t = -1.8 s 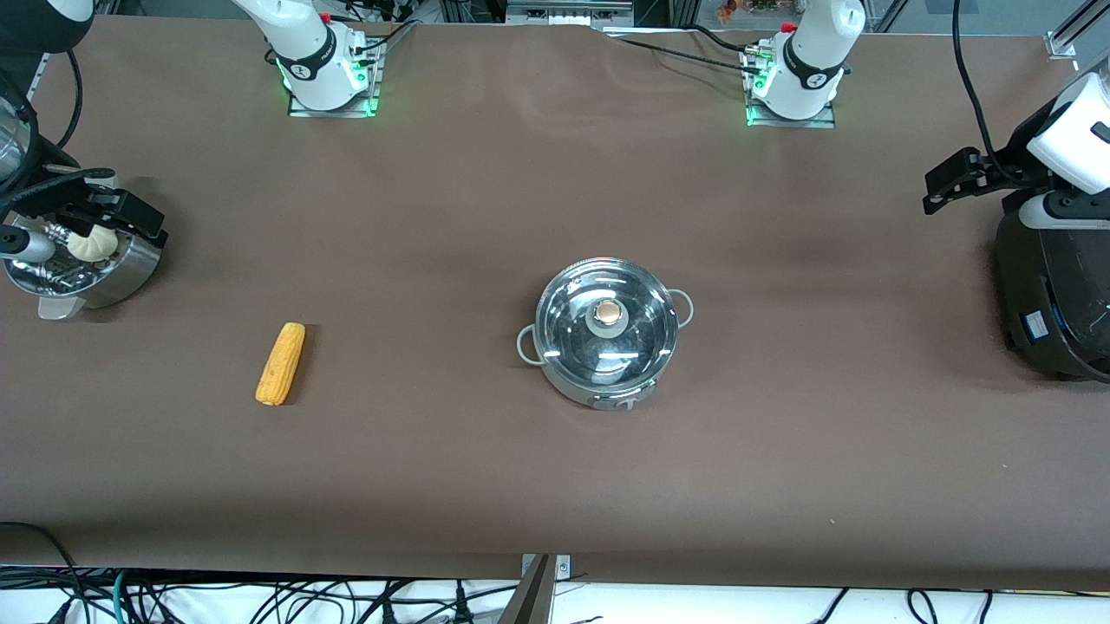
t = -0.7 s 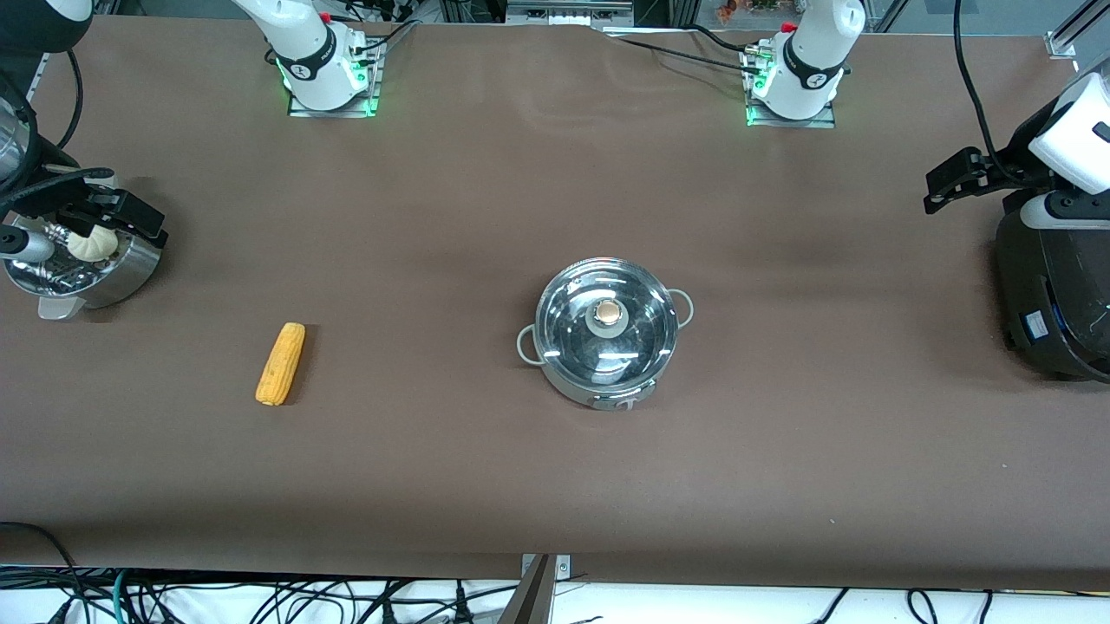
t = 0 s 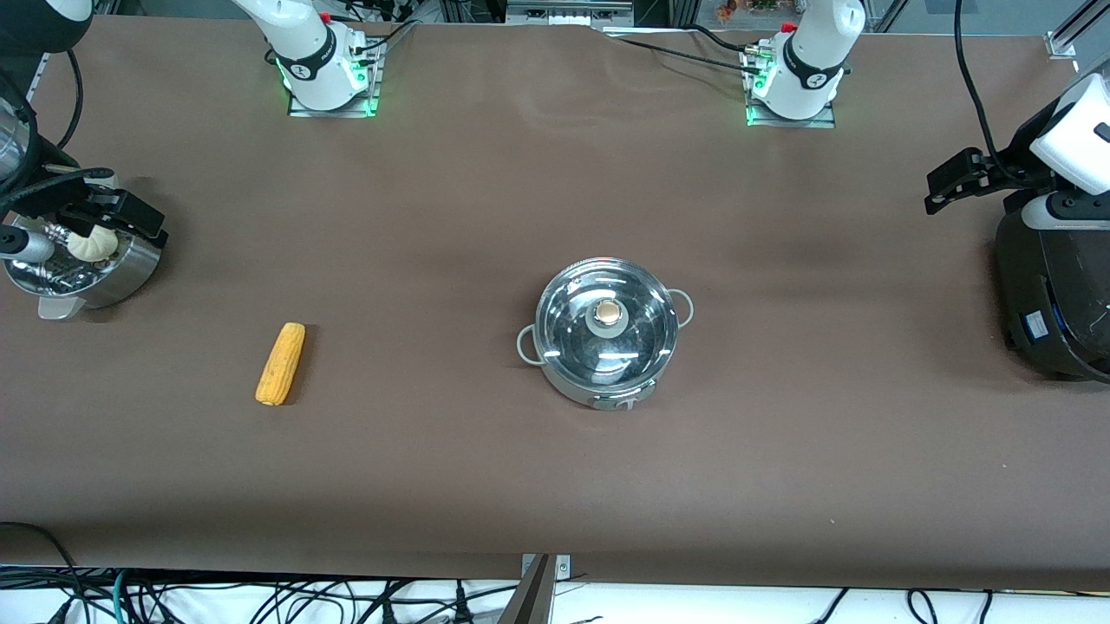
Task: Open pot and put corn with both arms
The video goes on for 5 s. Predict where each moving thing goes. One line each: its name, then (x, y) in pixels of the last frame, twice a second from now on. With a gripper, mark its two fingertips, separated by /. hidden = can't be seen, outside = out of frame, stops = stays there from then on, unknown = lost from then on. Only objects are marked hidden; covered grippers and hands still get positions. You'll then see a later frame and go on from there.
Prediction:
robot's left gripper: (930, 206)/(1004, 206) (930, 206)/(1004, 206) (930, 206)/(1004, 206) (929, 206)/(1003, 206) (929, 206)/(1003, 206) (890, 239)/(955, 240) (820, 249)/(878, 251) (686, 257)/(741, 248) (600, 265)/(652, 251) (571, 297)/(620, 282) (579, 316)/(628, 301)
robot's right gripper: (92, 231)/(160, 241) (93, 232)/(160, 242) (94, 234)/(161, 244) (92, 235)/(159, 245) (91, 235)/(158, 245) (101, 255)/(166, 265) (155, 299)/(212, 308) (206, 347)/(256, 356) (237, 360)/(283, 369) (257, 366)/(300, 374) (261, 364)/(304, 371)

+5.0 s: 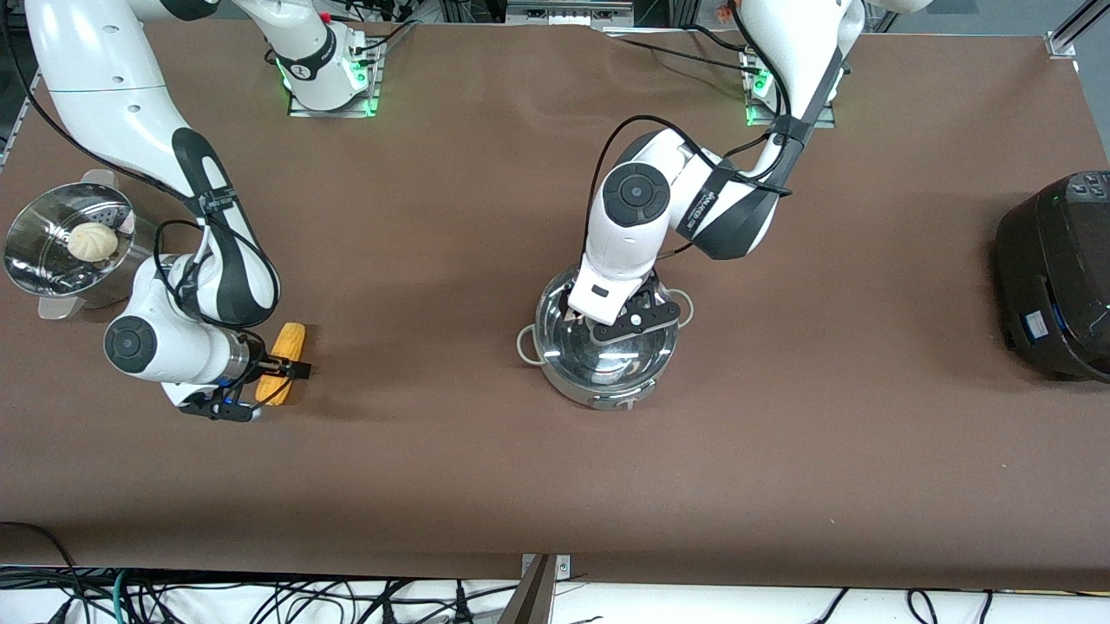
yellow corn cob: (281, 364) (284, 365) (286, 367) (284, 372) (277, 375) (279, 368) (390, 345) (492, 328) (563, 320) (595, 317) (602, 322)
glass pot lid with knob: (605, 322) (605, 322) (605, 322) (609, 322) (644, 327) (742, 338) (802, 340) (833, 340) (820, 339) stops
robot's left gripper: (579, 317)/(628, 302) (583, 319)/(627, 307) (588, 319)/(621, 310) (592, 317)/(619, 310) (614, 311)/(643, 304) (728, 328)/(759, 326) (833, 327)/(863, 331) (824, 331)/(850, 335) (815, 329)/(840, 333) (807, 326)/(850, 332) (822, 313)/(871, 320)
robot's right gripper: (261, 364)/(304, 371) (271, 364)/(300, 368) (278, 366)/(295, 368) (276, 371)/(293, 373) (267, 379)/(285, 381) (272, 369)/(292, 370) (356, 348)/(378, 349) (490, 328)/(512, 325) (559, 327)/(580, 324) (587, 320)/(608, 316) (599, 325)/(619, 322)

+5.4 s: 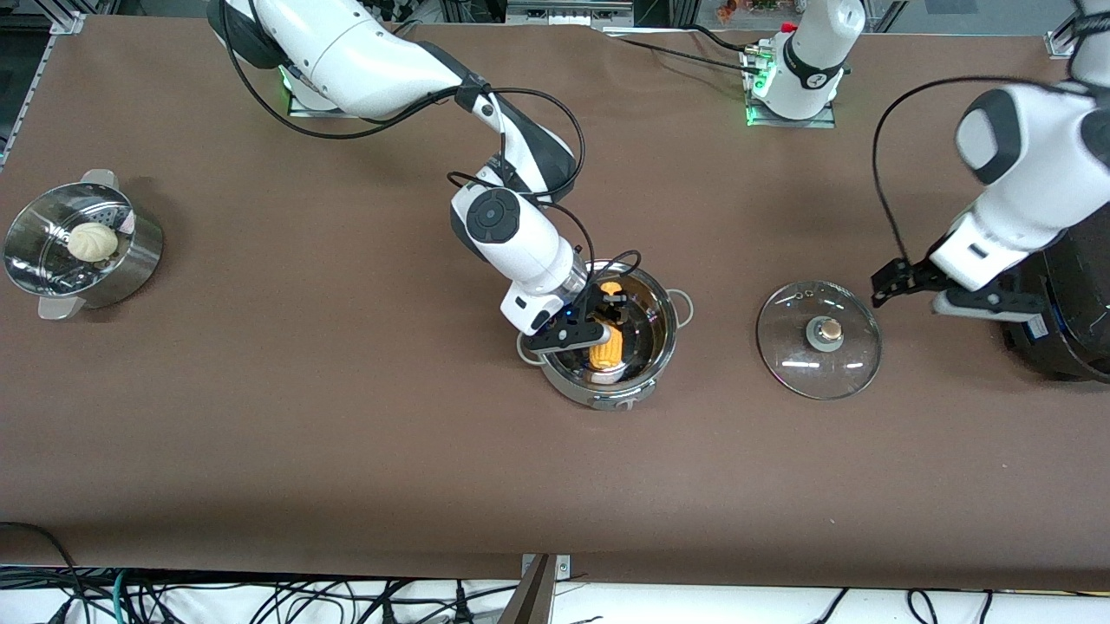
yellow corn cob: (607, 326) (611, 333) (599, 332) (585, 329) stops
robot's left gripper: (878, 302)/(932, 307) (961, 227)/(1028, 235) (927, 196)/(999, 200) (947, 209)/(1019, 210) stops
robot's right gripper: (598, 330)/(618, 327) (584, 331)/(628, 324) (574, 327)/(623, 320) (468, 330)/(524, 326) (351, 329)/(408, 332) (200, 306)/(259, 317) (85, 277)/(147, 292) (70, 236)/(133, 254) (62, 192)/(125, 210) (71, 198)/(137, 203) (75, 199)/(142, 203)

